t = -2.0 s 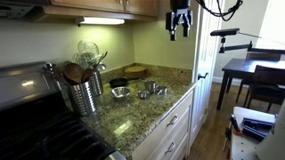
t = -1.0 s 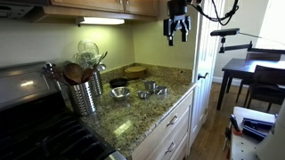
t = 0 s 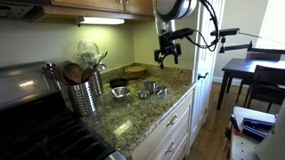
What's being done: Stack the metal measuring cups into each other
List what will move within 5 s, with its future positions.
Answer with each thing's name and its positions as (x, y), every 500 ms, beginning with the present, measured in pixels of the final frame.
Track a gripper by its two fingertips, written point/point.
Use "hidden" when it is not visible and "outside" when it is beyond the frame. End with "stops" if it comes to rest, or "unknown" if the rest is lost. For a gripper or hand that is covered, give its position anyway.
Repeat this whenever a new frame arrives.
gripper: (175, 63)/(163, 68) (175, 68)/(162, 72) (175, 69)/(162, 74) (172, 75)/(159, 79) (170, 80)/(158, 83) (169, 82)/(157, 86) (168, 84)/(156, 87) (168, 85)/(156, 88) (167, 86)/(156, 89) stops

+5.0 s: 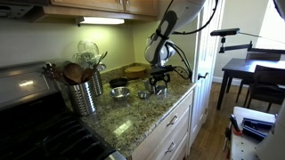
medium metal measuring cup: (161, 90) (161, 87) (158, 82) (155, 79) (152, 77) (150, 78) (149, 80) (148, 82) stops
gripper: (166, 87)/(156, 90) (166, 84)/(156, 86) (163, 79)/(154, 81) (160, 74)/(151, 75) (157, 73)/(148, 74) (154, 77)/(145, 78) (152, 79)/(143, 80) (153, 80)/(143, 81) (154, 80)/(143, 82) (152, 81)/(141, 83) (151, 82)/(139, 85)

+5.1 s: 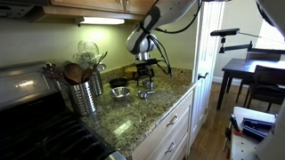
small metal measuring cup: (143, 95) (143, 95) (143, 95) (143, 95) (143, 95) (144, 94) (146, 93) (148, 92) (152, 90) (157, 85) (158, 80)
gripper: (151, 83)/(139, 85) (152, 86)/(140, 89) (152, 87)/(140, 90) (151, 90)/(138, 92) (152, 93)/(140, 94) (152, 95)/(140, 96) (150, 96)/(141, 96) (150, 95)/(142, 95) (157, 92)/(149, 92) (162, 89)/(155, 89) (164, 81)/(156, 80)

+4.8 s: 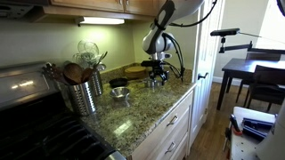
small metal measuring cup: (159, 82) (157, 76) (156, 71) (152, 70) (151, 74) (150, 76) (150, 78) (149, 79) (148, 80) (148, 82) (149, 85)
gripper: (163, 85)/(156, 84) (163, 75)/(156, 74) (161, 72)/(154, 71) (156, 71)/(149, 70) (155, 75)/(148, 74) (154, 76)/(148, 76) (154, 78)/(147, 78) (153, 79)/(146, 78) (151, 81)/(144, 81) (152, 82)/(145, 83) (151, 85)/(143, 86)

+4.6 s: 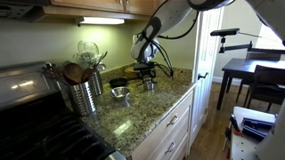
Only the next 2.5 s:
medium metal measuring cup: (149, 84) (150, 87) (151, 91) (153, 94) (154, 95) (155, 95)
small metal measuring cup: (148, 82) (150, 85) (151, 89) (153, 92) stops
large metal measuring cup: (149, 86) (150, 89) (152, 93) (153, 96) (155, 97) (155, 97)
gripper: (152, 82)/(144, 83) (151, 86)/(143, 87) (153, 89)/(145, 91) (159, 94)/(148, 96) (163, 93)/(149, 96) (164, 87)/(151, 90)

